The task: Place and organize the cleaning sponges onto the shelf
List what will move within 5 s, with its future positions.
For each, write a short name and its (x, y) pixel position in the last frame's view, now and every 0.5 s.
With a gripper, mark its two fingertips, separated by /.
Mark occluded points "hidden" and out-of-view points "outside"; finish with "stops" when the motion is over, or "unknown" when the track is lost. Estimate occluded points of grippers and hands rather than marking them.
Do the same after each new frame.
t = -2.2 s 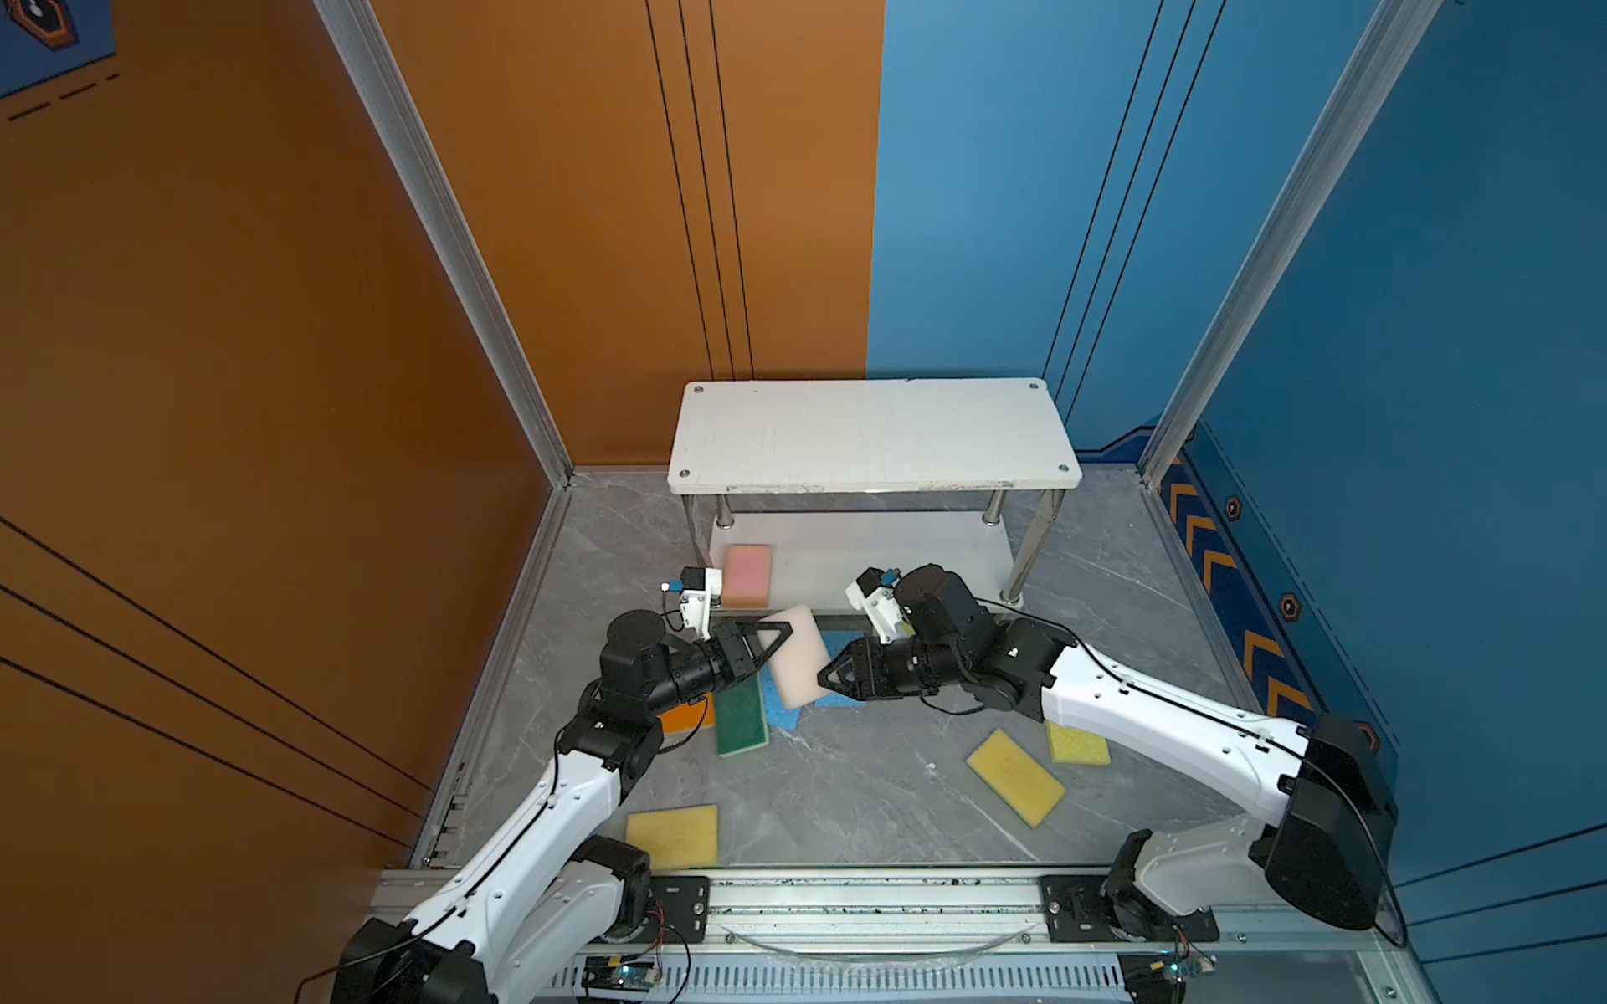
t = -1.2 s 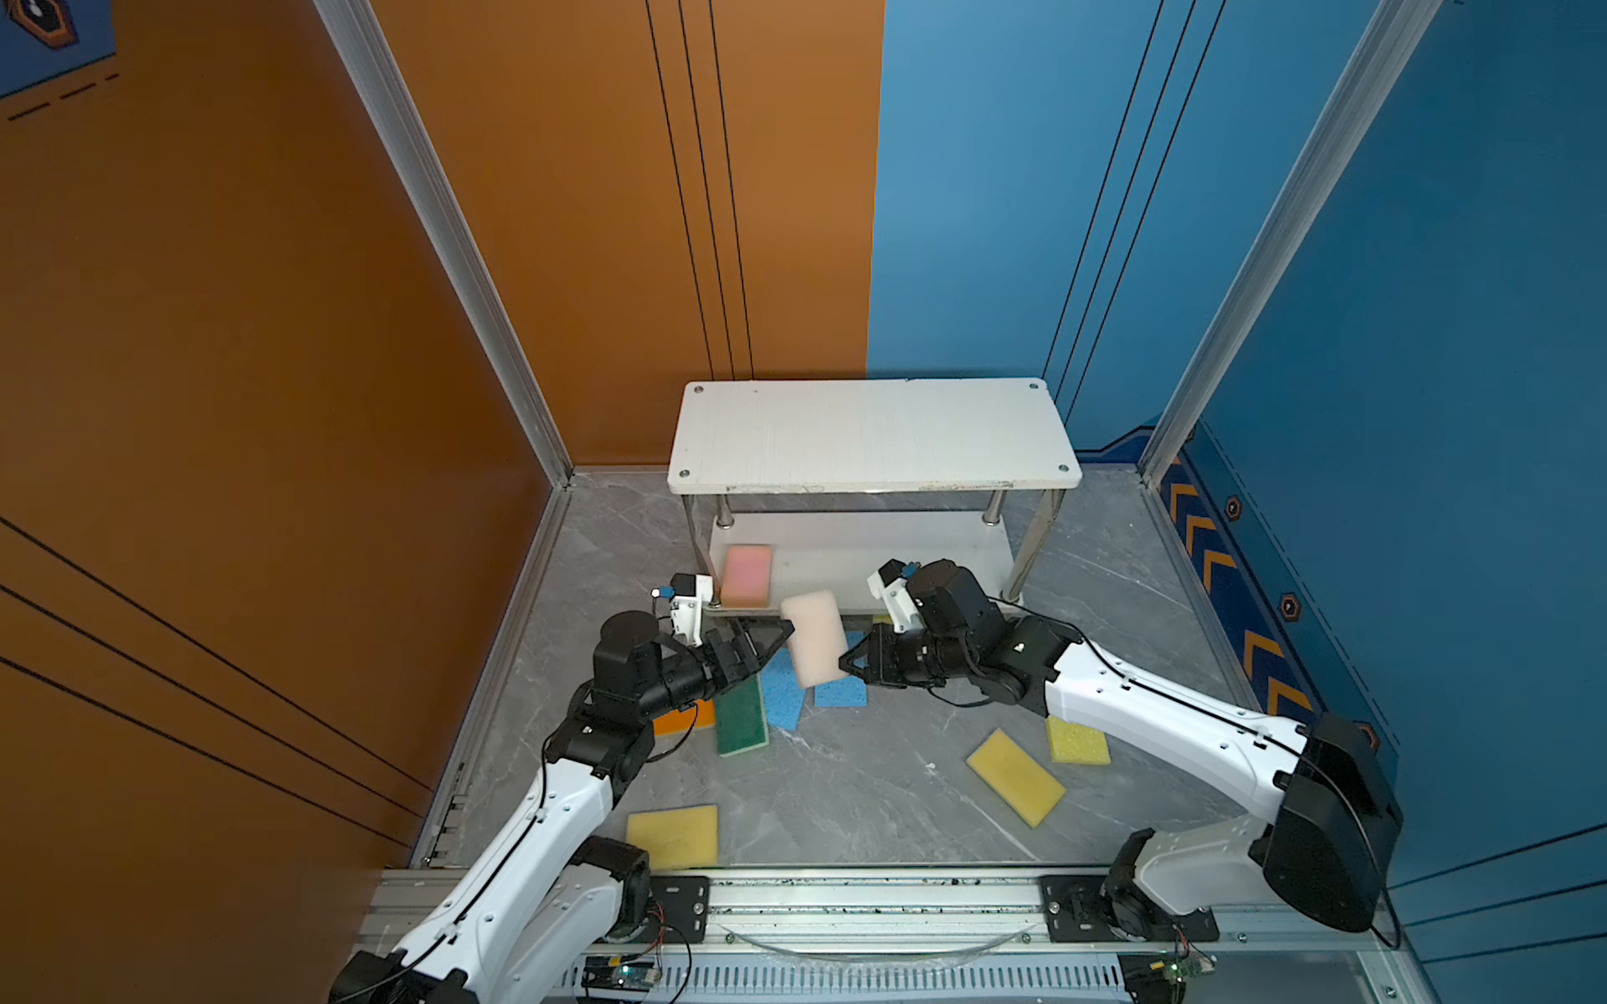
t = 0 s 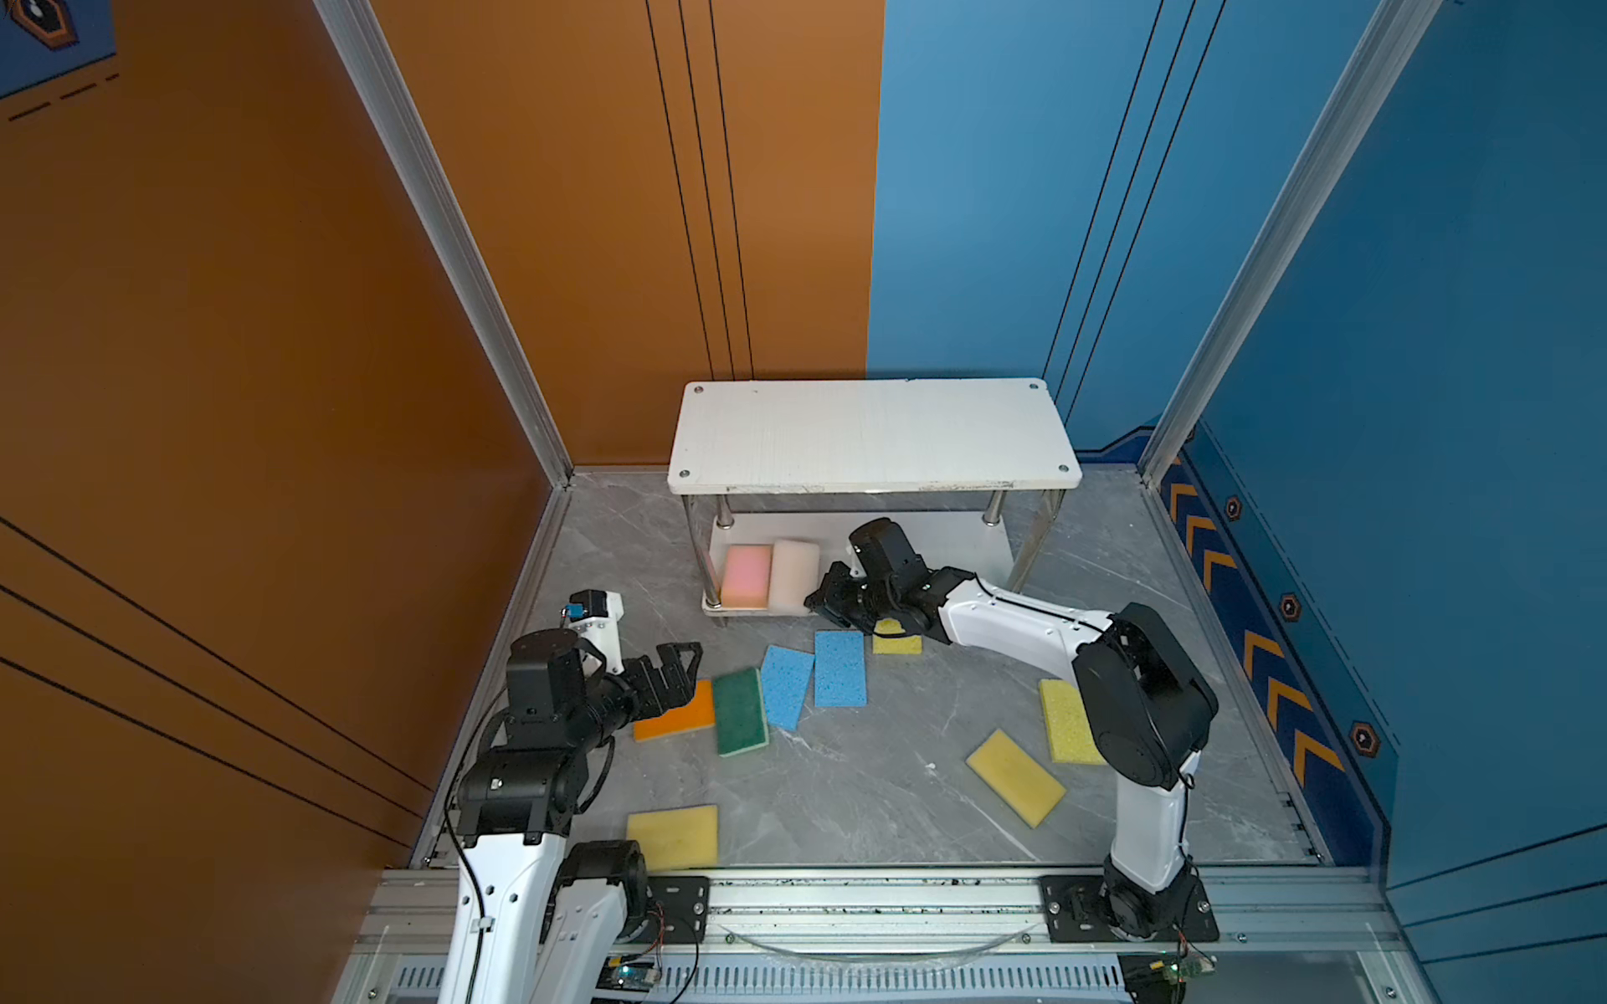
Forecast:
robot's right gripper: (808, 601)/(808, 602) (818, 592)/(818, 592) (814, 590)/(814, 590) (809, 592)/(811, 594) (801, 592)/(811, 599) (800, 590)/(815, 600) (807, 589)/(822, 599) (809, 592)/(840, 600) (759, 759)/(796, 744) (752, 738)/(785, 727) (752, 742)/(777, 734)

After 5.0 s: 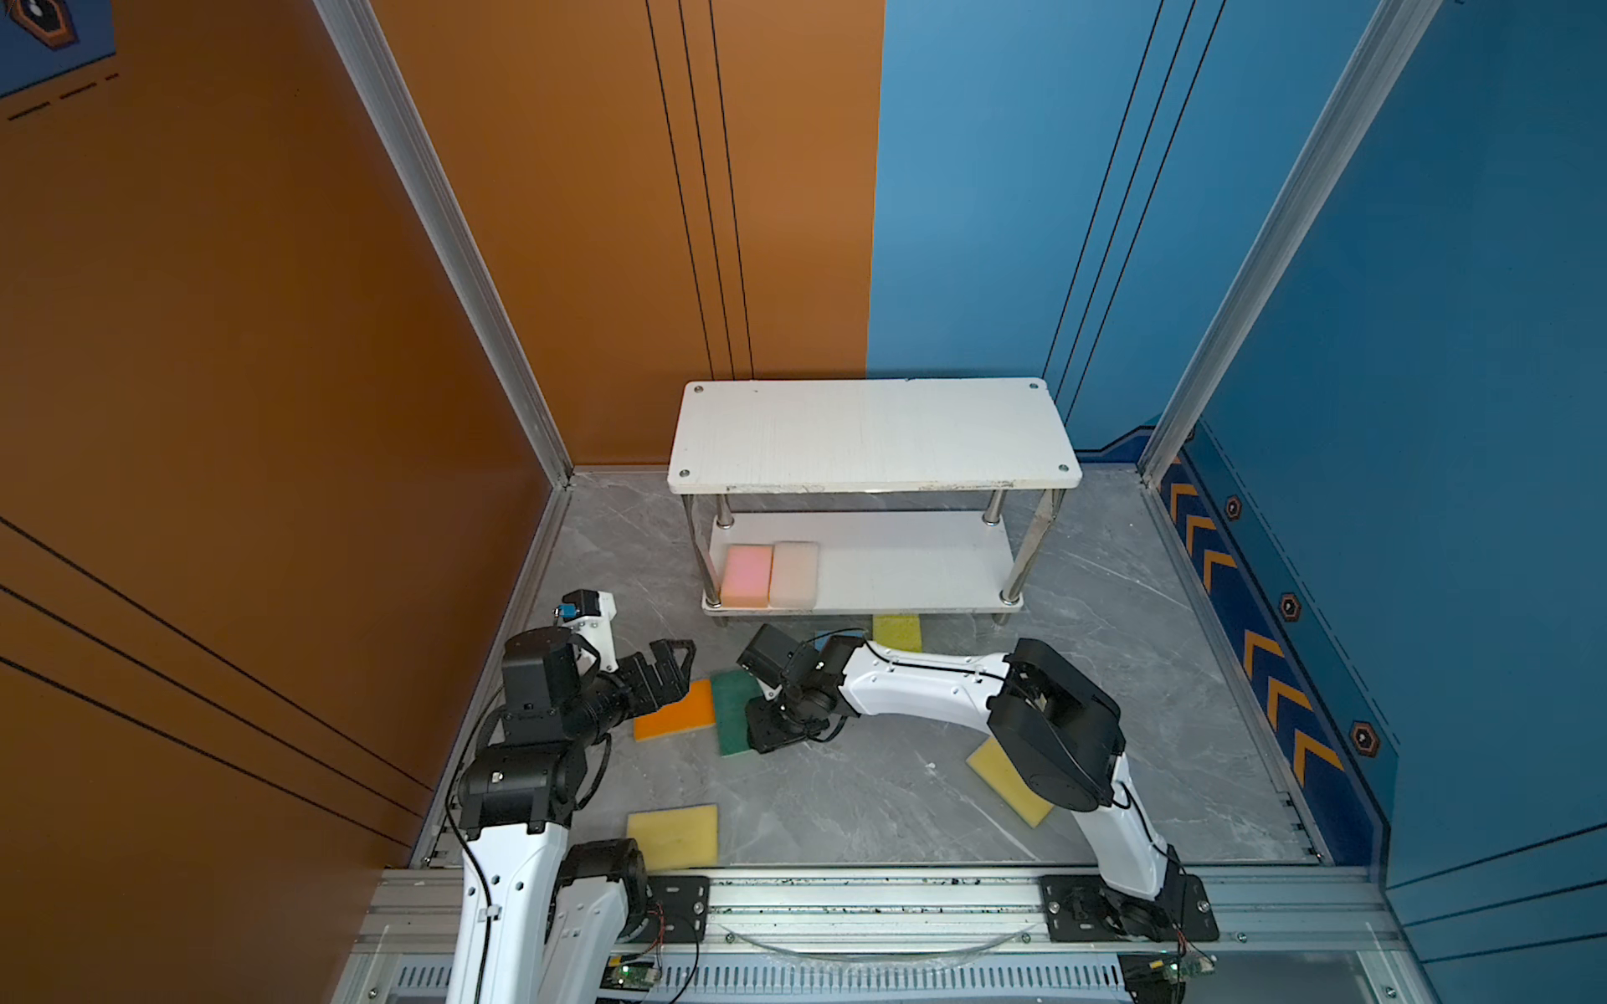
green sponge: (741, 710) (742, 710) (763, 696) (813, 664) (842, 656) (823, 672) (819, 659) (817, 644) (817, 636) (822, 633) (852, 615)
robot's left gripper: (634, 665)/(693, 646) (634, 665)/(692, 646) (636, 665)/(694, 646) (700, 674)/(749, 658) (758, 662)/(791, 641) (783, 648)/(810, 632) (804, 627)/(810, 623) (809, 615)/(812, 613) (812, 609)/(814, 607) (814, 611)/(819, 605) (789, 620)/(816, 601)
robot's right gripper: (751, 741)/(777, 733) (761, 738)/(762, 738) (781, 732)/(781, 732) (834, 701)/(834, 701) (874, 684)/(875, 684) (854, 705)/(855, 704) (837, 687)/(837, 687) (836, 665)/(859, 663) (834, 652)/(849, 651) (841, 657)/(842, 657) (876, 637)/(876, 637)

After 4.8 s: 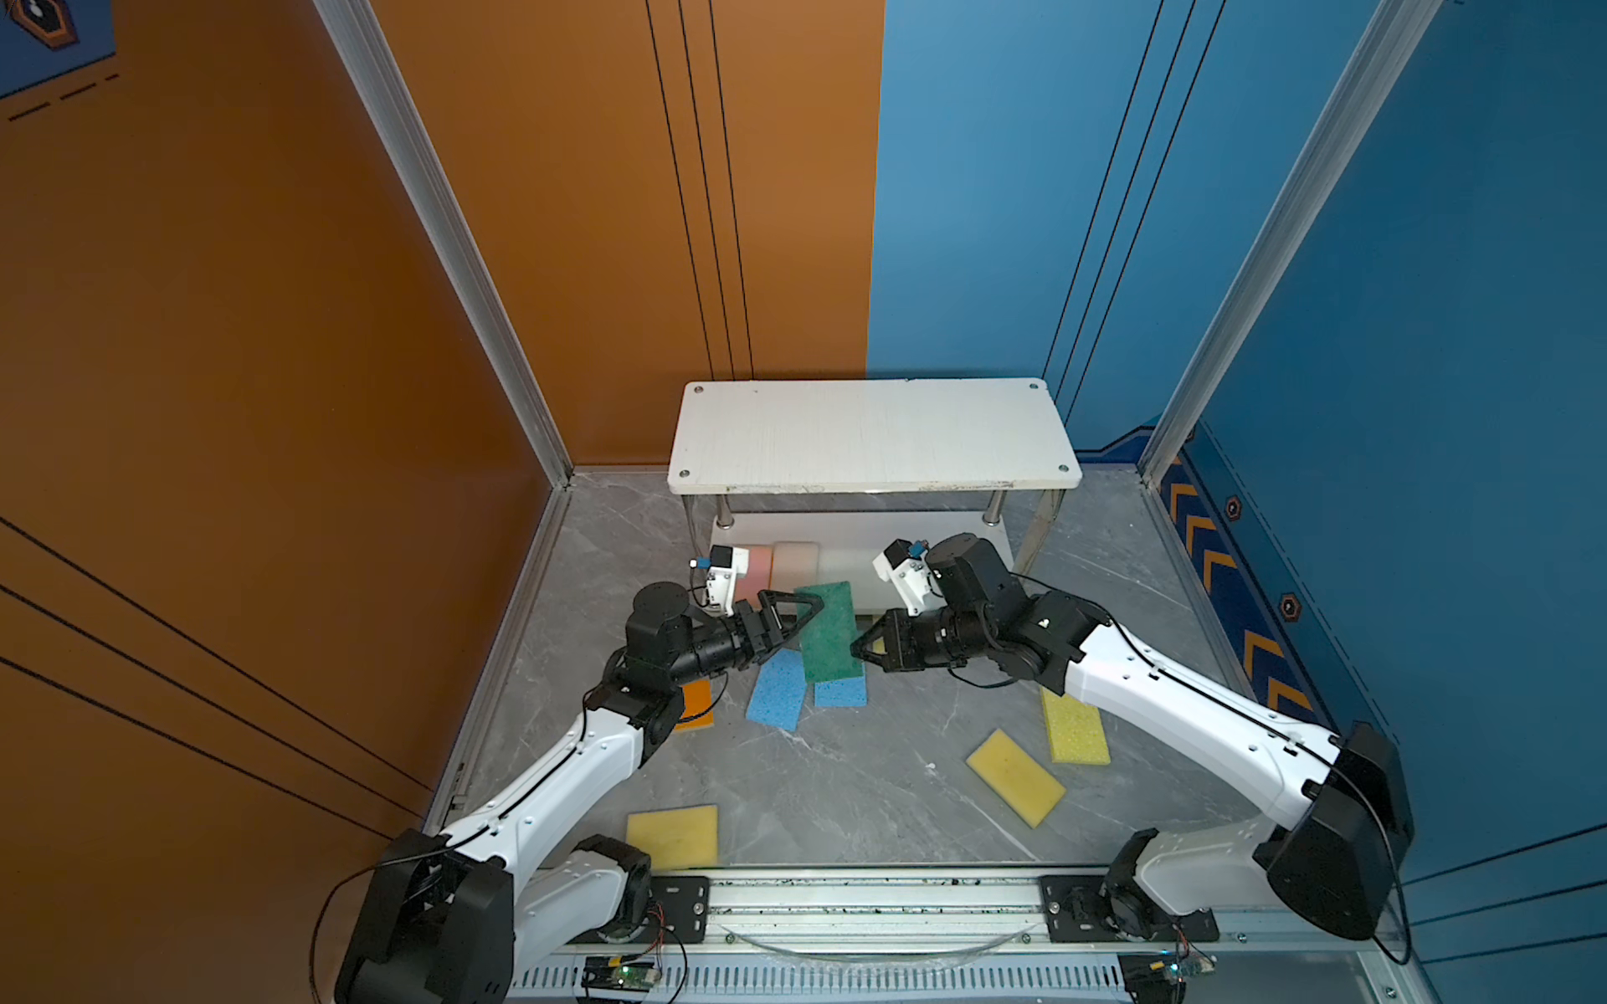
green sponge: (829, 630) (853, 604) (847, 589) (844, 573) (841, 557) (843, 562) stops
robot's left gripper: (804, 619)/(822, 603) (763, 628)/(801, 609) (720, 634)/(759, 609) (709, 638)/(744, 611) (707, 639)/(742, 612) (708, 638)/(742, 610) (709, 641)/(742, 613) (709, 645)/(742, 617) (708, 651)/(742, 622) stops
robot's right gripper: (854, 650)/(854, 650) (898, 613)/(898, 613) (867, 605)/(868, 605) (865, 573)/(865, 573) (859, 574)/(860, 574) (861, 582)/(861, 582) (853, 585)/(867, 588) (847, 575)/(877, 582) (855, 552)/(886, 564) (844, 549)/(870, 563) (838, 547)/(864, 561)

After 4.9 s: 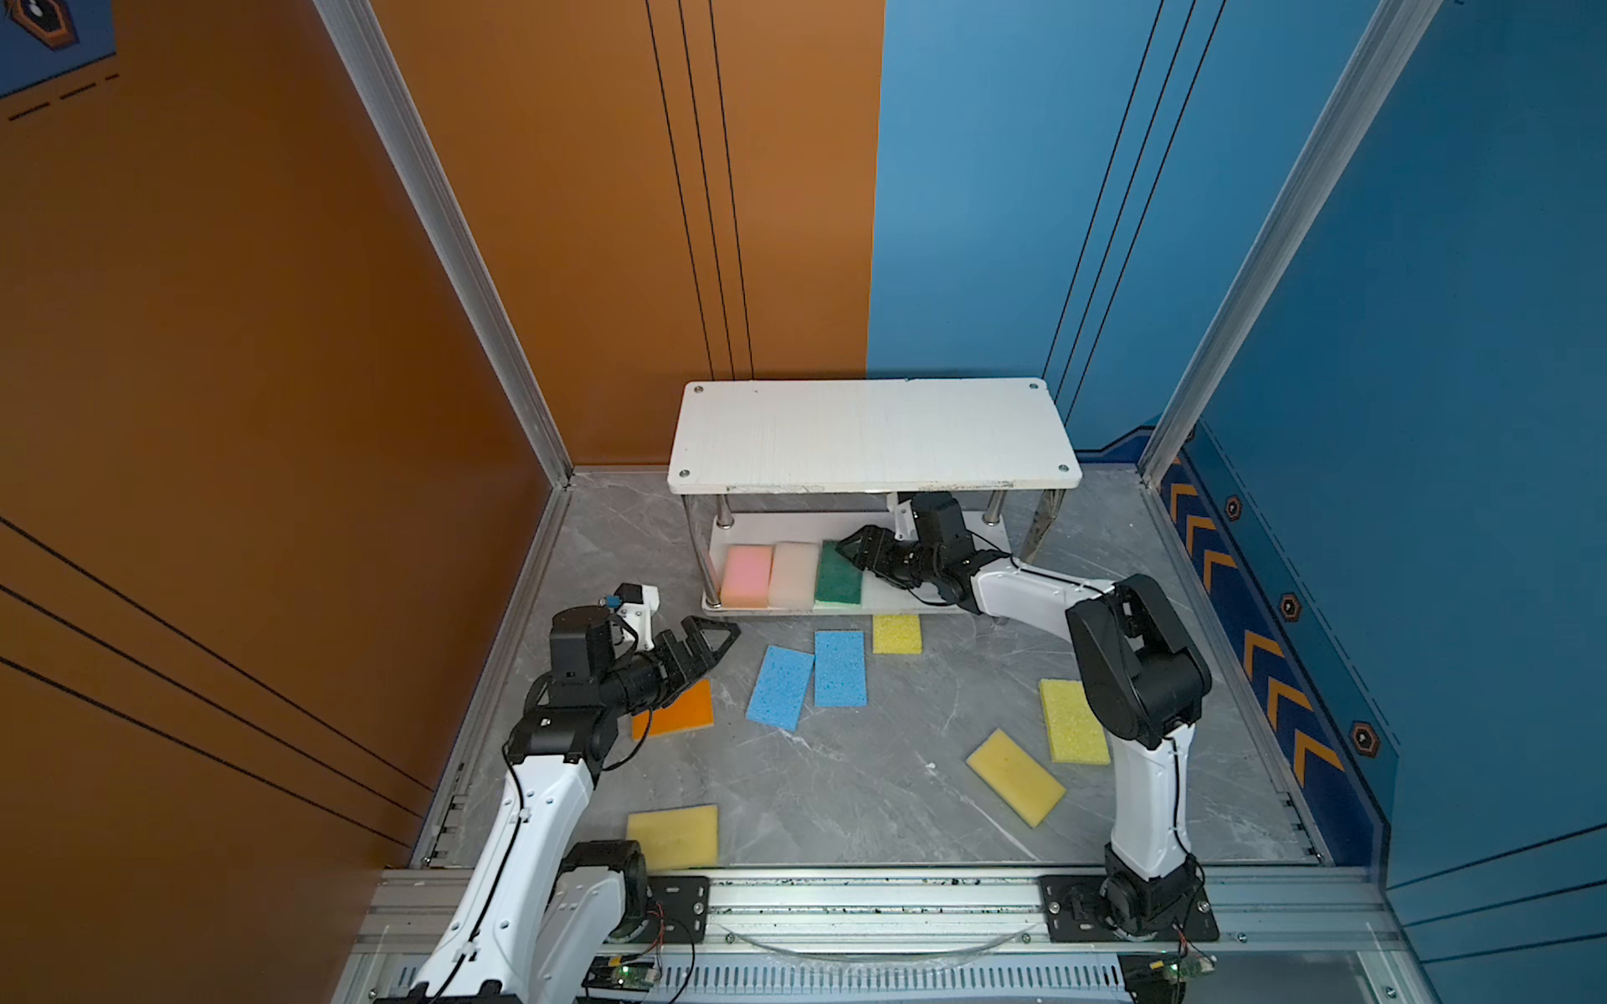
robot's left gripper: (703, 660)/(737, 630) (703, 663)/(737, 633) (713, 673)/(749, 646) (732, 687)/(775, 664) (726, 686)/(768, 661) (725, 685)/(766, 660) (737, 682)/(775, 659) (782, 663)/(809, 643) (825, 656)/(838, 648) (832, 644)/(833, 643) (822, 636)/(824, 635)
robot's right gripper: (838, 547)/(865, 560) (836, 549)/(862, 562) (860, 572)/(894, 578) (838, 682)/(869, 678) (845, 684)/(869, 681) (855, 686)/(862, 685) (889, 714)/(890, 714) (890, 694)/(890, 694) (872, 678)/(872, 678) (856, 679)/(875, 677) (855, 678)/(871, 677)

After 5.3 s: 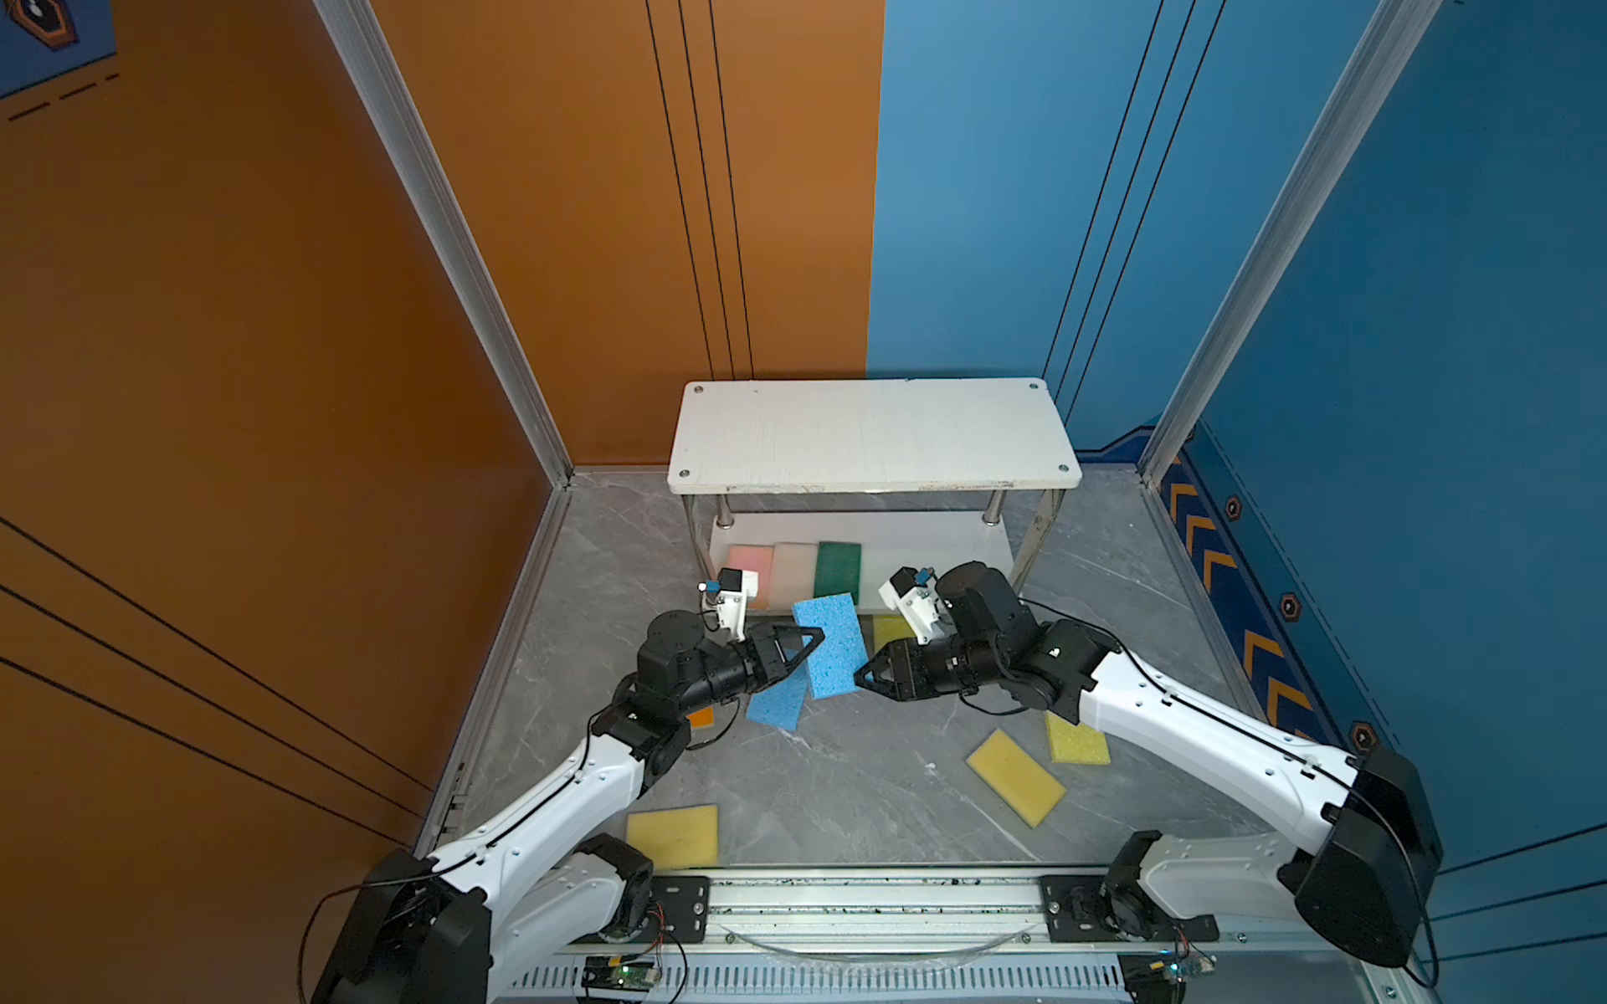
blue sponge: (831, 645) (831, 648) (875, 608) (903, 579) (897, 570) stops
robot's left gripper: (820, 634)/(822, 633) (817, 637)/(821, 634) (768, 632)/(786, 614) (738, 655)/(760, 633) (729, 659)/(751, 636) (725, 662)/(747, 637) (725, 662)/(747, 638) (724, 666)/(750, 639) (701, 697)/(741, 664) (699, 708)/(740, 674) (636, 706)/(683, 668)
robot's right gripper: (856, 680)/(869, 679) (859, 683)/(861, 683) (907, 637)/(907, 637) (927, 611)/(928, 611) (917, 600)/(917, 600) (908, 598)/(908, 598) (899, 596)/(915, 600) (902, 590)/(928, 595) (871, 645)/(912, 645) (809, 738)/(850, 730) (722, 823)/(756, 804)

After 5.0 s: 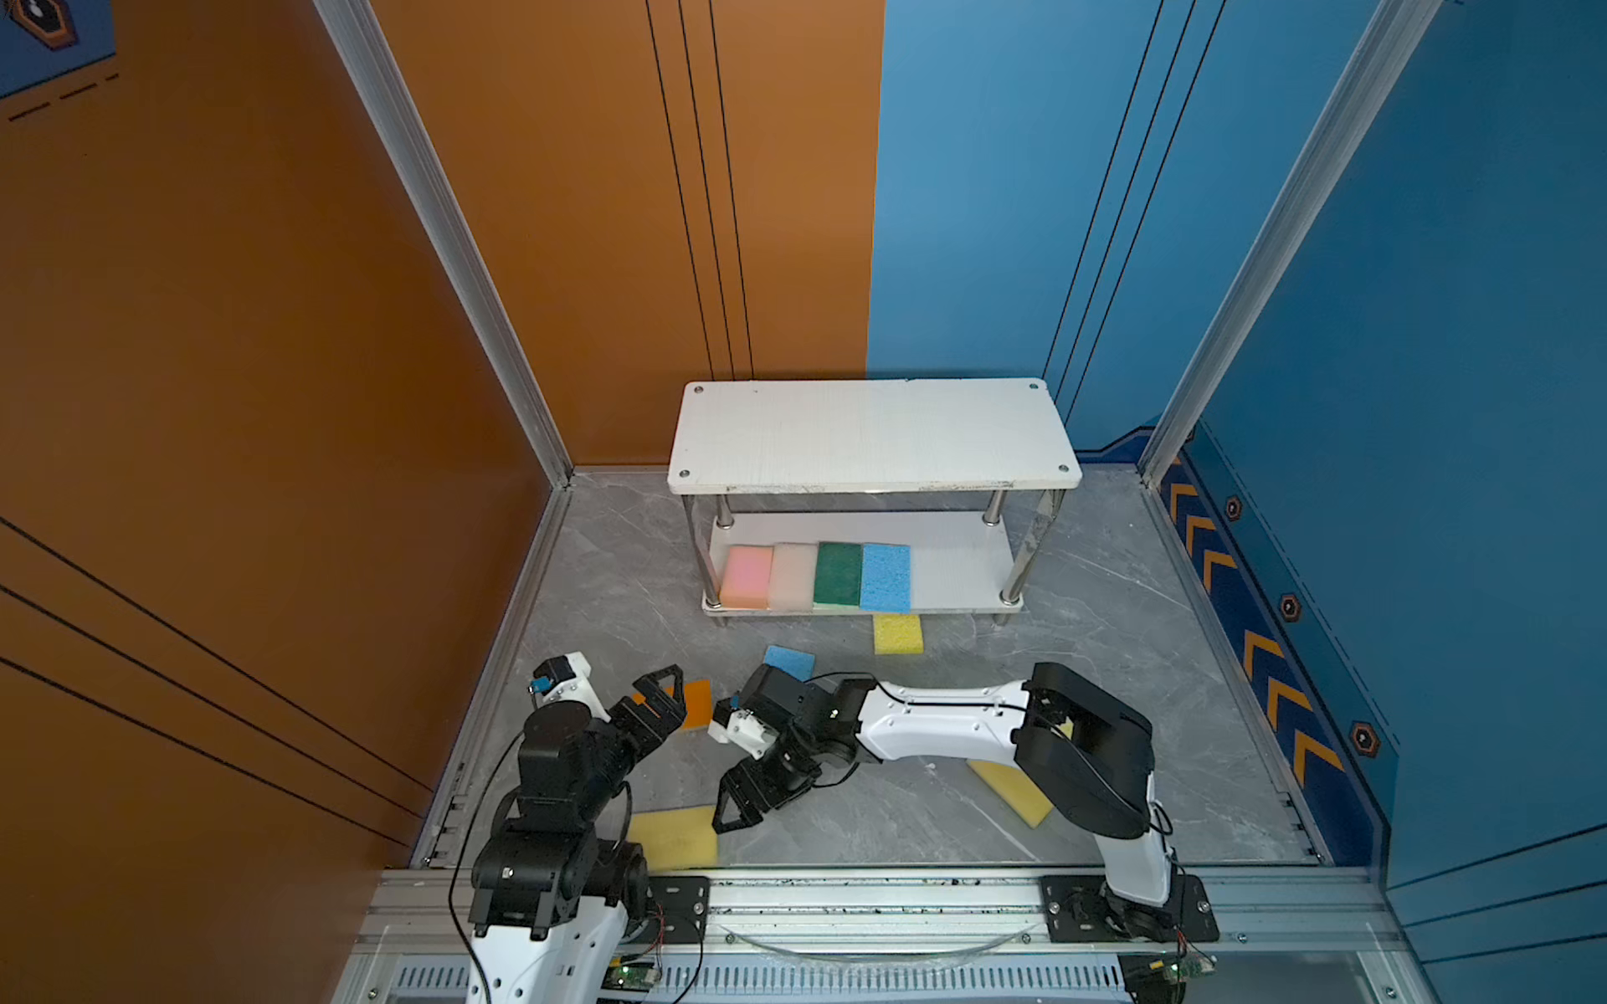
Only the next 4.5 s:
yellow sponge: (673, 838) (673, 838) (674, 838) (694, 824) (773, 767) (839, 722) (844, 724) (845, 724) (845, 709) (826, 665)
robot's left gripper: (633, 707)/(679, 670) (617, 715)/(664, 676) (615, 715)/(663, 677) (612, 714)/(660, 677) (659, 699)/(706, 669) (771, 689)/(809, 677) (824, 708)/(855, 708) (838, 710)/(855, 712) (846, 706)/(851, 705) (815, 661)/(822, 657)
robot's right gripper: (718, 827)/(752, 807) (701, 844)/(727, 828) (706, 835)/(722, 823) (719, 822)/(719, 822) (803, 749)/(804, 749) (874, 703)/(874, 702) (880, 703)/(880, 703) (878, 701)/(878, 701) (880, 690)/(907, 661) (897, 655)/(937, 656)

